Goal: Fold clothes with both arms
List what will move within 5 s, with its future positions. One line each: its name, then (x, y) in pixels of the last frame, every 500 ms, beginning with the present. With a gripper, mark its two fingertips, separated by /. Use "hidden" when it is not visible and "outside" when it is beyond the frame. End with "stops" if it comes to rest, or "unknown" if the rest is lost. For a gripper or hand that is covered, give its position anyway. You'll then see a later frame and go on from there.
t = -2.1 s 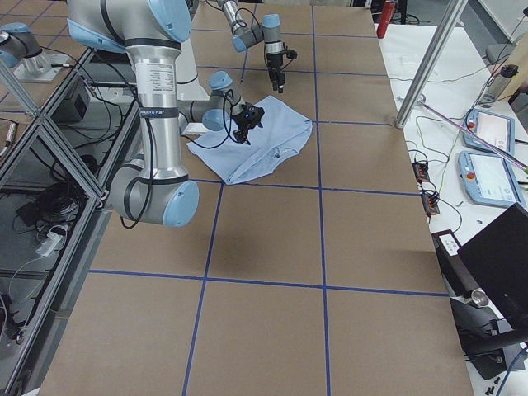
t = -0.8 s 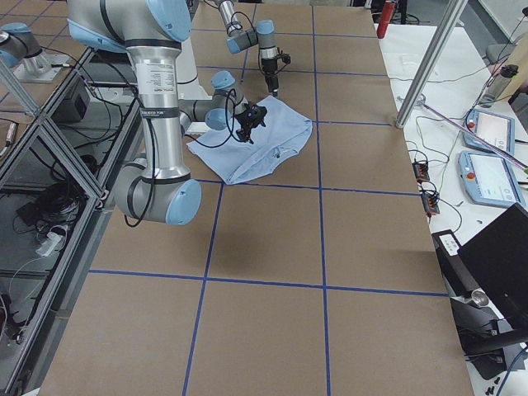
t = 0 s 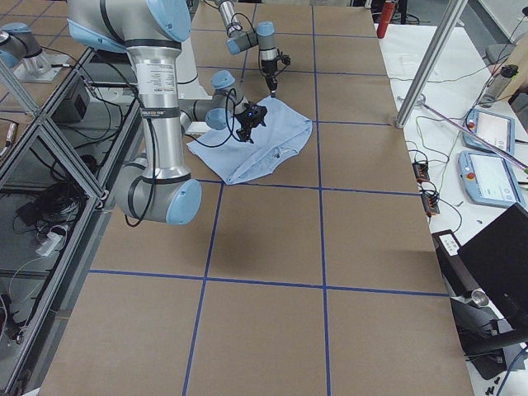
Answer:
light blue shirt: (253, 140) (263, 135) (276, 128) (288, 123) (293, 121) (298, 120) stops
robot's left gripper: (274, 97)/(274, 98) (277, 95)/(277, 95) (298, 88)/(298, 88) (335, 90)/(335, 90) (349, 92)/(349, 92) (345, 88)/(348, 90) (342, 86)/(345, 88) stops
robot's right gripper: (264, 127)/(253, 143) (265, 127)/(254, 143) (266, 128)/(255, 143) (268, 126)/(257, 142) (270, 121)/(259, 137) (271, 115)/(261, 130) (262, 114)/(260, 130) (258, 121)/(259, 130) (259, 125)/(259, 129) (259, 129)/(259, 129) (259, 130)/(259, 132)

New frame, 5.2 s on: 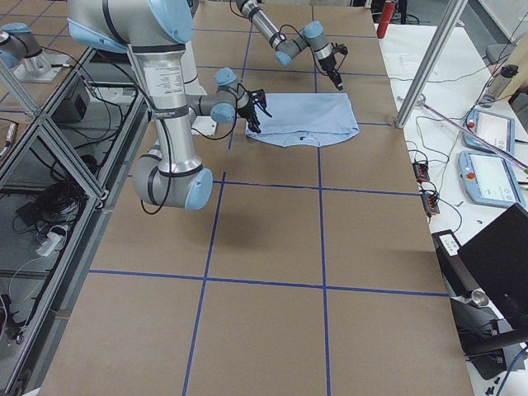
robot's right gripper: (259, 127)/(260, 132) (259, 125)/(260, 134) (261, 129)/(261, 129) (260, 134)/(260, 134) (259, 138)/(259, 138) (259, 130)/(259, 138) (259, 129)/(259, 134) (259, 132)/(259, 132) (259, 135)/(259, 135) stops

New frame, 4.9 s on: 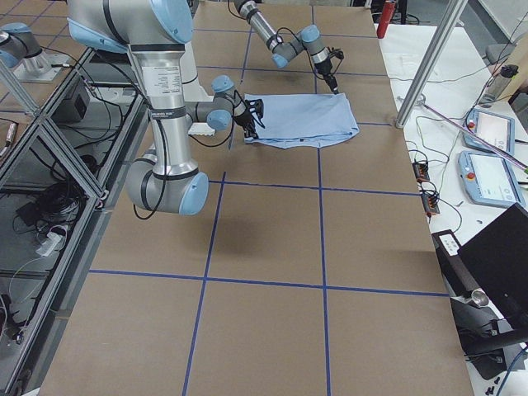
robot's left gripper: (334, 92)/(337, 94) (334, 92)/(337, 94) (334, 92)/(337, 94) (334, 92)/(337, 94) (334, 92)/(337, 94) (334, 92)/(337, 95) (333, 93)/(336, 96) (333, 93)/(336, 96) (333, 93)/(336, 96) (311, 96)/(314, 97) (280, 93)/(284, 93)
robot's right gripper: (257, 138)/(257, 138) (257, 137)/(257, 137) (259, 125)/(255, 136) (260, 126)/(252, 140) (258, 129)/(251, 141) (255, 132)/(250, 142) (254, 134)/(250, 141) (253, 134)/(251, 138) (254, 130)/(254, 131) stops

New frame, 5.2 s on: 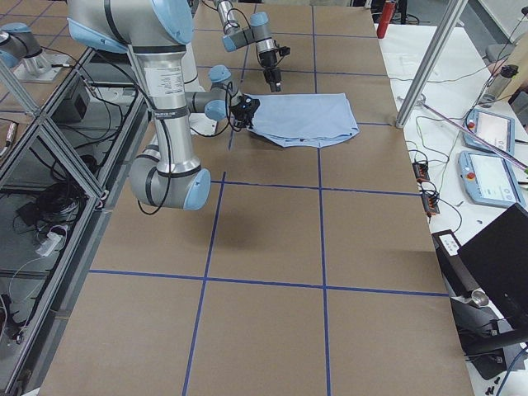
light blue shirt: (301, 119) (300, 119) (298, 120) (297, 121) (295, 121) stops
robot's left gripper: (274, 92)/(279, 92) (261, 90)/(266, 93) (253, 91)/(259, 94) (252, 90)/(258, 94) (242, 93)/(248, 97) (235, 95)/(239, 99) (237, 95)/(241, 99) (239, 97)/(239, 98) (235, 90)/(235, 90) (240, 78)/(240, 79) (276, 73)/(276, 73)
robot's right gripper: (252, 128)/(252, 128) (251, 126)/(251, 126) (248, 122)/(247, 123) (245, 122)/(244, 123) (243, 122)/(242, 122) (241, 123)/(241, 123) (240, 123)/(240, 124) (240, 123)/(239, 124) (232, 119)/(232, 120) (230, 111)/(230, 111) (258, 108)/(257, 109)

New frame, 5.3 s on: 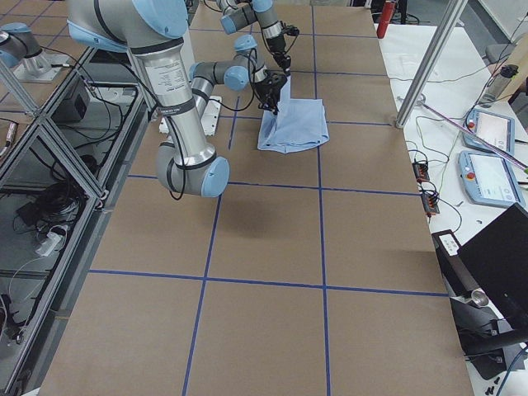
robot's left gripper: (288, 76)/(288, 76) (303, 87)/(303, 87) (325, 90)/(329, 92) (320, 80)/(326, 84) (319, 54)/(319, 60) (327, 18)/(323, 26) outside outside outside outside outside
robot's right gripper: (276, 114)/(276, 114) (300, 122)/(300, 123) (333, 131)/(331, 135) (340, 137)/(334, 152) (343, 167)/(341, 187) (329, 216)/(329, 240) (318, 228)/(317, 255) (316, 233)/(316, 260) (317, 234)/(317, 261) stops

